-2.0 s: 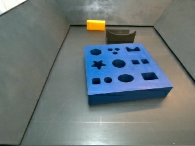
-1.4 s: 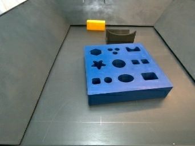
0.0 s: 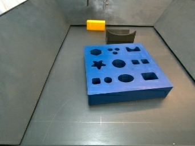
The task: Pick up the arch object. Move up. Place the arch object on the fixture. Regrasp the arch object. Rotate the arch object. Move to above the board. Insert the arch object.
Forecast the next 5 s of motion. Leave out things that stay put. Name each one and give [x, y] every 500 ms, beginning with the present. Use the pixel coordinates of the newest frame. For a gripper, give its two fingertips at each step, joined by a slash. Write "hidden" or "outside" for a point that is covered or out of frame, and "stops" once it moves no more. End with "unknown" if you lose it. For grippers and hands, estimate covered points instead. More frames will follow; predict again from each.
gripper: [104, 10]/[89, 7] [102, 11]/[89, 7] [100, 16]/[91, 11] [100, 18]/[93, 13] [99, 23]/[95, 18] [96, 27]/[96, 21] [93, 30]/[95, 24] [90, 34]/[91, 28] [90, 32]/[91, 29] [91, 32]/[92, 29] [92, 31]/[92, 28]

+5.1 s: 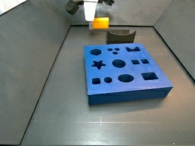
yellow arch block: [100, 23] [100, 17] [100, 11] [100, 5] [101, 1] hidden [108, 0] [115, 1] [119, 1] [122, 0] [122, 1]
gripper: [92, 29]/[92, 27] [91, 23]/[92, 21] [92, 18]/[92, 16] [92, 12]/[92, 10] [91, 5]/[92, 3] outside [103, 6]/[99, 4] [113, 9]/[106, 7] [122, 8]/[114, 7] [129, 3]/[120, 5] [129, 3]/[120, 5]

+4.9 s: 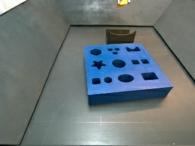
yellow arch block: [122, 1] [121, 2] [118, 11] [119, 22] [120, 28] stops
gripper: [129, 3]/[120, 5] [129, 4]/[120, 4] [126, 14]/[117, 14] [125, 27]/[117, 27] [127, 28]/[119, 28] [134, 23]/[115, 22] [137, 10]/[116, 9] outside [140, 1]/outside [139, 2]/outside [138, 1]/outside

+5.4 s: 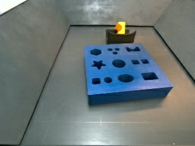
yellow arch block: [120, 29] [120, 29] [120, 29] [120, 29] [120, 29] [120, 29] [117, 27] [110, 18] [100, 6] [89, 0] hidden
gripper: outside outside [135, 1]/outside [131, 15]/[111, 15] [129, 24]/[111, 25] [129, 30]/[111, 30] [123, 29]/[115, 29] [116, 16]/[107, 16] [107, 3]/[98, 3] outside outside

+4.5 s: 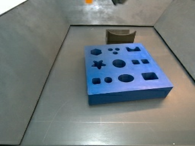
yellow arch block: [89, 0] hidden [80, 0] [79, 1] [77, 1] [77, 1] [77, 1] [77, 1] [78, 1] [77, 4] [78, 13]
gripper: outside outside outside outside outside outside outside outside outside outside [78, 10]/[79, 7]

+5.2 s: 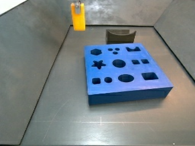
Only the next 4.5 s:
yellow arch block: [78, 17] [79, 26] [80, 29] [80, 32] stops
gripper: [79, 14]/[79, 11] [80, 24]/[80, 20] [80, 33]/[81, 25] [80, 26]/[81, 18] [80, 19]/[78, 12] [83, 20]/[75, 13] [86, 19]/[72, 14] [88, 18]/[70, 15] [89, 17]/[69, 16] [89, 22]/[70, 22]

